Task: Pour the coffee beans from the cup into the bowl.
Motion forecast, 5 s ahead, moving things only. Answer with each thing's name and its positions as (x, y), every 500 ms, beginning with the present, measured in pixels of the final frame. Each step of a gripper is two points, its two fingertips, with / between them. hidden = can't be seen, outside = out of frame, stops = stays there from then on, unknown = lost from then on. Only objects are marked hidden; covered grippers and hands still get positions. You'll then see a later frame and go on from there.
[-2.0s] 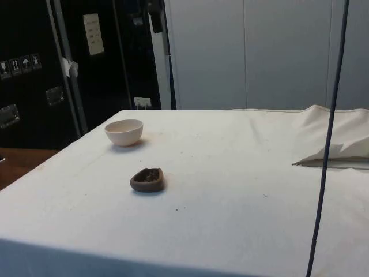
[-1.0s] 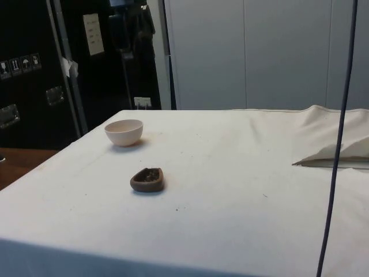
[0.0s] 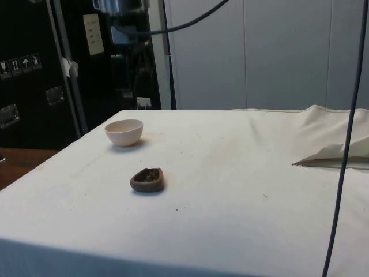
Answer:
black robot gripper: (130, 107)/(146, 91) (134, 135)/(149, 118) (135, 159)/(150, 140) (134, 177)/(150, 158) (132, 189)/(149, 170) (133, 191)/(149, 172) (133, 193)/(148, 174) (133, 196)/(148, 176) (133, 198)/(148, 178) stops

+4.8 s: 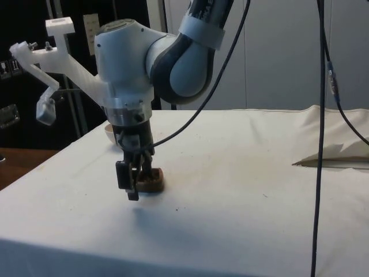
small brown cup: (147, 180) (146, 181) (144, 177) (138, 162) (130, 145) (121, 130) (108, 123) (97, 115) (93, 110) (93, 106) (96, 104)
black robot gripper: (134, 199)/(148, 179) (137, 195)/(145, 183) (138, 189)/(142, 181) (133, 174)/(137, 167) (125, 157)/(129, 150) (114, 141)/(118, 135) (100, 132)/(105, 126) (88, 124)/(94, 118) (84, 116)/(90, 111) (83, 110)/(89, 106) (86, 107)/(93, 103)

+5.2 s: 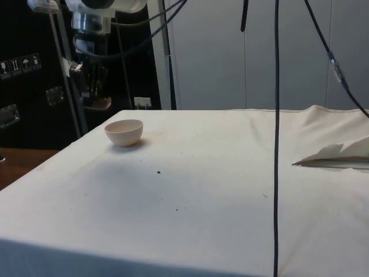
small brown cup: (97, 103) (99, 100) (102, 99) (106, 99) (109, 99) (110, 101) (110, 103) (110, 103) (110, 103) (111, 102) (110, 99)
black robot gripper: (88, 105)/(93, 102) (90, 101)/(96, 99) (94, 99)/(99, 98) (98, 98)/(103, 97) (101, 97)/(106, 96) (102, 98)/(107, 97) (102, 99)/(107, 99) (103, 98)/(107, 98) (103, 97)/(108, 97) (104, 94)/(108, 96) (103, 90)/(107, 92)

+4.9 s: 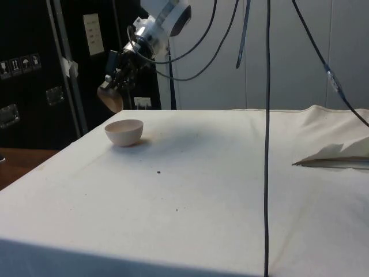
small brown cup: (110, 99) (110, 98) (109, 93) (108, 89) (108, 88) (108, 88) (106, 83) (105, 80) (107, 74) (105, 73) (105, 69)
black robot gripper: (103, 90)/(107, 92) (102, 88)/(107, 91) (102, 82)/(106, 86) (102, 76)/(106, 81) (103, 74)/(107, 79) (103, 73)/(107, 78) (102, 67)/(106, 73) (101, 62)/(105, 68) (103, 57)/(107, 63) (102, 54)/(105, 61) (101, 50)/(105, 57)

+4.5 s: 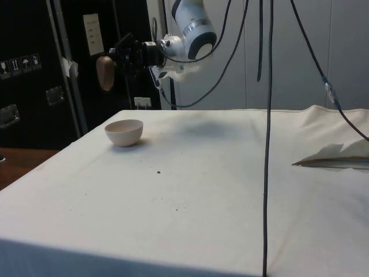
small brown cup: (105, 73) (105, 69) (105, 66) (108, 65) (113, 68) (119, 71) (124, 76) (126, 84) (127, 90) (128, 96) (133, 102)
black robot gripper: (102, 54)/(105, 61) (101, 50)/(105, 57) (101, 46)/(105, 52) (104, 46)/(107, 52) (109, 49)/(113, 55) (114, 52)/(118, 59) (120, 59)/(123, 65) (122, 68)/(125, 73) (123, 75)/(126, 80) (125, 83)/(127, 87) (130, 91)/(133, 95)

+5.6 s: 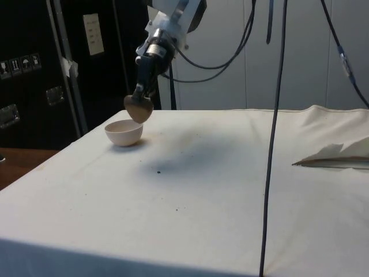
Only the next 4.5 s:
small brown cup: (138, 109) (143, 113) (148, 118) (152, 122) (156, 125) (160, 128) (162, 131) (165, 134) (167, 138) (168, 141)
black robot gripper: (136, 100)/(138, 102) (141, 106)/(144, 107) (146, 112)/(148, 113) (151, 117)/(153, 117) (156, 122)/(157, 121) (160, 127)/(160, 125) (163, 131)/(163, 129) (165, 135)/(166, 132) (167, 140)/(167, 136) (169, 144)/(169, 140)

